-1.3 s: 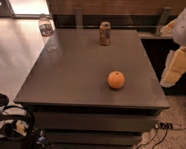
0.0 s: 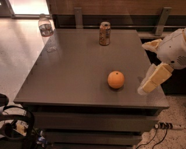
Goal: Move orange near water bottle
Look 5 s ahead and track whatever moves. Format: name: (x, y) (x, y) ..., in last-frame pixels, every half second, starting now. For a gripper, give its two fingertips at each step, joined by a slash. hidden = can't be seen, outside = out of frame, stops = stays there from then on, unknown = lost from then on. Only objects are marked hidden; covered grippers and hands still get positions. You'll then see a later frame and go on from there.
orange: (116, 80) (116, 80) (116, 80) (116, 80) (116, 80) (116, 80) (115, 80) (113, 75) (105, 60) (94, 47) (85, 40)
robot gripper: (140, 92)/(143, 46) (131, 92)/(135, 50) (124, 94)/(129, 55) (120, 97)/(125, 59) (112, 93)/(117, 66) (106, 88)/(110, 72) (106, 86)/(108, 74) (103, 81)/(105, 69) (95, 65)/(98, 55) (83, 50)/(88, 42) (74, 43)/(79, 37)

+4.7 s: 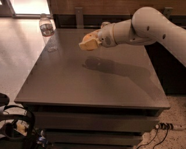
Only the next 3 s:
orange: (90, 42) (82, 40) (74, 38) (69, 41) (68, 46) stops
robot gripper: (80, 45)/(84, 38) (72, 42)/(76, 36) (64, 40)/(69, 35) (60, 43)/(64, 38) (59, 47)/(64, 42) stops

